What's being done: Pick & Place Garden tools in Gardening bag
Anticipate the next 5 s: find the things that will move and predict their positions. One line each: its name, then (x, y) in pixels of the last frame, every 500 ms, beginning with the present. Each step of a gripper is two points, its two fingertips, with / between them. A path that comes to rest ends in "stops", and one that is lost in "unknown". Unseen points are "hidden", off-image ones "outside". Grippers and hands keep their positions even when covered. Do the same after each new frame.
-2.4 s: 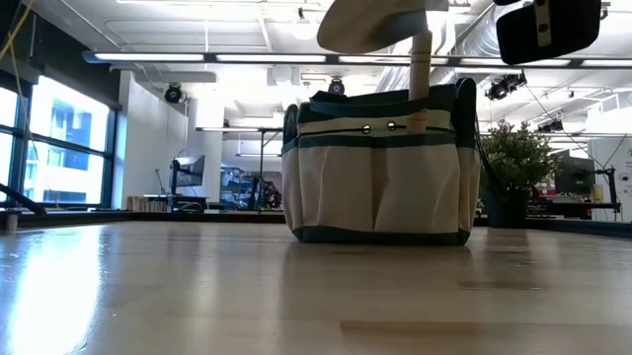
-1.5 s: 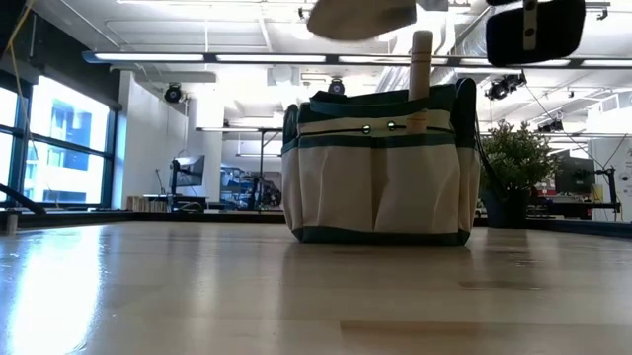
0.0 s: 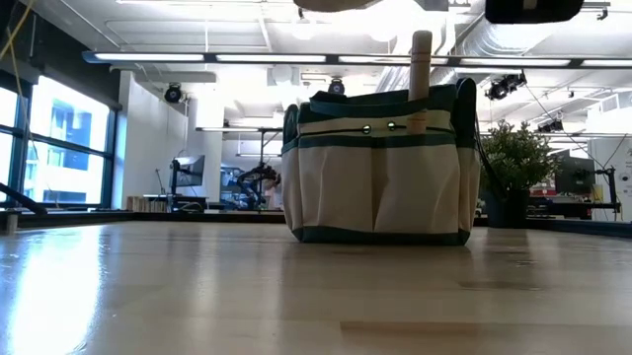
wooden-handled metal trowel: (346, 1) hidden hidden hidden hidden (173, 15) (196, 8) stops
wooden-handled garden tool: (417, 128) (417, 128) (417, 128) (417, 128) (417, 128) (417, 128) (417, 128) (417, 128) (417, 128) (392, 121) (349, 112)
dark-handled pruning shears: (466, 143) (466, 143) (466, 143) (466, 143) (466, 143) (466, 143) (466, 143) (466, 143) (466, 143) (462, 134) (449, 118)
robot's right gripper: outside outside outside outside outside outside outside (486, 49)/(497, 56) (448, 133)/(457, 139) (449, 139)/(455, 155) (488, 55)/(484, 93)

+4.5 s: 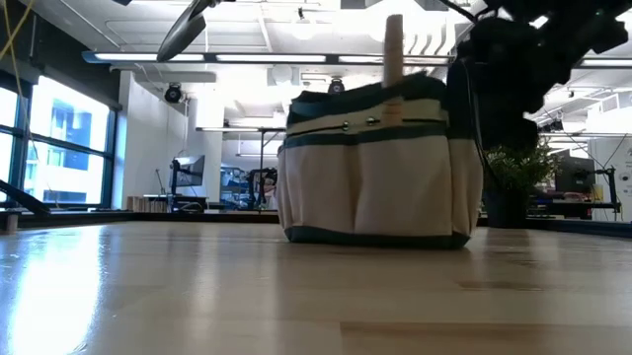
beige and green gardening bag: (380, 166) (389, 160) (389, 160) (389, 160) (389, 160) (395, 161) (387, 161) (362, 161) (344, 161) (329, 160) (339, 161)
wooden-handled metal trowel: (196, 9) (196, 9) (253, 18) (275, 53) (297, 89) (330, 81) (321, 87) (285, 105) (262, 116) (249, 120) (265, 115)
wooden-handled garden tool: (392, 121) (349, 112) (349, 112) (349, 112) (350, 112) (374, 112) (368, 115) (345, 116) (323, 117) (306, 117) (322, 118)
dark-handled pruning shears: (462, 134) (449, 118) (449, 118) (449, 118) (449, 118) (456, 118) (452, 119) (428, 119) (410, 118) (393, 112) (404, 119)
robot's left gripper: outside outside (282, 9)/(288, 4) (271, 82)/(279, 80) (305, 86)/(313, 83) (347, 60)/(356, 57) (334, 81)/(343, 79) (294, 96)/(303, 95) (278, 101)/(287, 101) (252, 119)/(260, 117) (277, 109)/(286, 108)
robot's right gripper: (449, 139)/(455, 155) (488, 55)/(484, 93) outside outside outside outside outside outside outside outside outside

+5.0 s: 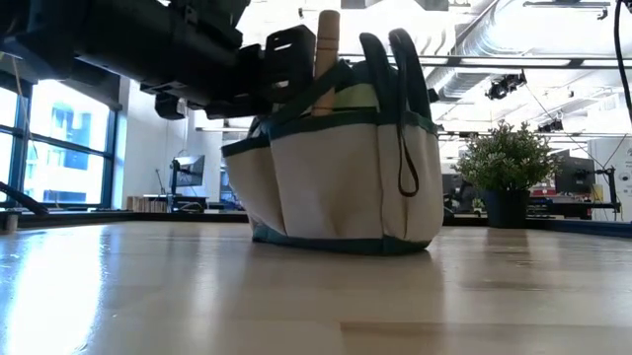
beige and green gardening bag: (339, 161) (359, 161) (358, 161) (351, 161) stops
wooden-handled metal trowel: (265, 115) (305, 72) (295, 83) (278, 90) (282, 93) (283, 92) (286, 87) (287, 83) (294, 83) stops
wooden-handled garden tool: (322, 118) (346, 117) (340, 117) (333, 116) stops
dark-handled pruning shears: (404, 119) (426, 120) (425, 120) (419, 120) stops
robot's left gripper: (277, 109)/(286, 108) (321, 60)/(329, 57) (312, 66)/(319, 64) (293, 76)/(301, 74) (301, 77)/(309, 75) (299, 76)/(308, 74) (303, 69)/(311, 66) (305, 63)/(313, 61) (312, 63)/(319, 61) stops
robot's right gripper: outside outside outside outside outside outside outside outside/(336, 27) outside/(319, 30) outside/(320, 24) outside/(308, 23)

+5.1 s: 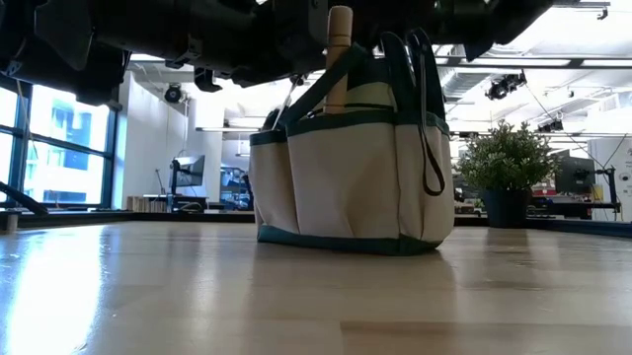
beige and green gardening bag: (352, 161) (352, 161) (352, 161) (353, 161) (360, 161) (365, 161) stops
wooden-handled metal trowel: (294, 83) (294, 83) (295, 85) (297, 87) (302, 89) (305, 89) (301, 94) (297, 120) (280, 125) (274, 124) (274, 124)
wooden-handled garden tool: (334, 116) (334, 116) (334, 117) (336, 117) (349, 118) (356, 118) (353, 119) (347, 119) stops
dark-handled pruning shears: (419, 120) (419, 120) (419, 120) (420, 120) (432, 122) (439, 122) stops
robot's left gripper: (313, 65)/(321, 63) (313, 66)/(321, 63) (316, 66)/(323, 63) (297, 77)/(321, 72) (286, 43)/(313, 36) outside outside outside outside outside outside
robot's right gripper: (314, 2)/(304, 28) (310, 6)/(300, 33) (306, 20)/(304, 26) (306, 20)/(304, 25) (310, 18)/(307, 23) outside/(297, 5) (290, 32)/(287, 36) (278, 70)/(274, 73) (285, 81)/(271, 89) outside outside

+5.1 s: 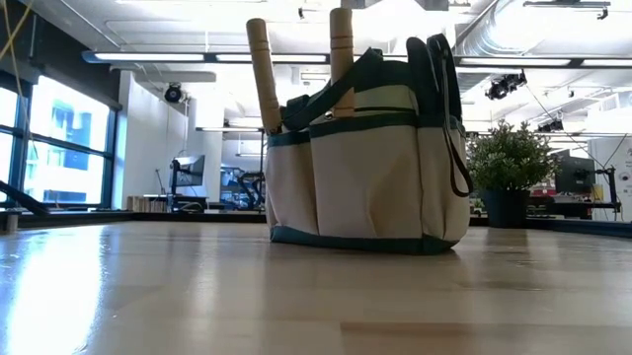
robot's left gripper: outside outside outside (158, 36)/(158, 36) (151, 60)/(151, 60) (145, 72)/(145, 72) (136, 63)/(136, 63) (137, 68)/(137, 68) (119, 61)/(119, 61) (114, 59)/(114, 59) (136, 69)/(136, 69)
robot's right gripper: outside outside (461, 11)/(460, 11) (470, 33)/(470, 34) (475, 59)/(475, 59) (492, 71)/(492, 71) (513, 74)/(513, 74) (518, 79)/(518, 80) stops

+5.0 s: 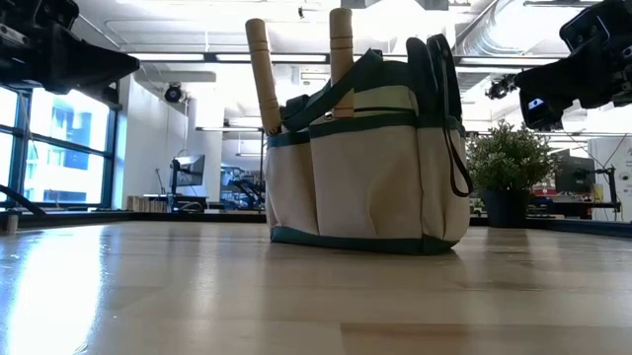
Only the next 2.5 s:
robot's left gripper: (136, 69)/(136, 69) (136, 69)/(136, 69) (163, 90)/(163, 90) (173, 105)/(173, 105) stops

